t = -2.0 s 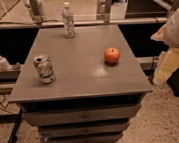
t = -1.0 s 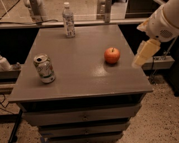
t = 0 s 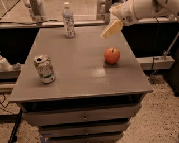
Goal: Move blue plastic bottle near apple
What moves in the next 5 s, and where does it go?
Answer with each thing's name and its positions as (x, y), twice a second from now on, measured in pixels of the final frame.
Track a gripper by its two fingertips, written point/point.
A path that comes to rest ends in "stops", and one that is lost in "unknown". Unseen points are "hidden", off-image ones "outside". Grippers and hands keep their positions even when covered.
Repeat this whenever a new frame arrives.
robot gripper: (102, 37)/(110, 10) (97, 34)/(106, 10) (92, 32)/(103, 10) (87, 30)/(99, 10) (79, 27)/(92, 11) (76, 26)/(88, 9) (73, 25)/(87, 7) (70, 23)/(87, 7) (69, 26)/(85, 11) (68, 27)/(85, 12) (70, 26)/(87, 9)

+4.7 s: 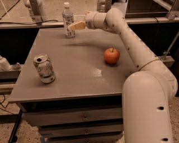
clear plastic bottle with blue label: (69, 21) (69, 21) (69, 21) (69, 21) (69, 21) (69, 21) (69, 21) (70, 20) (73, 19) (84, 17) (95, 16)
robot gripper: (68, 28)/(85, 12) (71, 25)/(88, 7) (70, 24)/(87, 6) (67, 25)/(84, 8) (64, 26)/(80, 11) (61, 27)/(75, 13) (60, 25)/(71, 14) (64, 22)/(68, 17) (68, 21)/(71, 16) (78, 19)/(82, 15) (89, 18)/(93, 14)

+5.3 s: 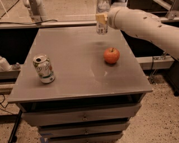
clear plastic bottle with blue label: (103, 15) (108, 23) (109, 24) (113, 24) (123, 23) (123, 28) (119, 32) (118, 32) stops
robot gripper: (96, 17)/(101, 13) (101, 25)/(106, 21) (102, 26)/(106, 22) (106, 26)/(110, 21) (117, 25)/(119, 20) (116, 30)/(118, 24) (113, 33)/(114, 28) (112, 35)/(114, 29) (112, 35)/(114, 30) (112, 36)/(114, 29) (111, 38)/(116, 27)

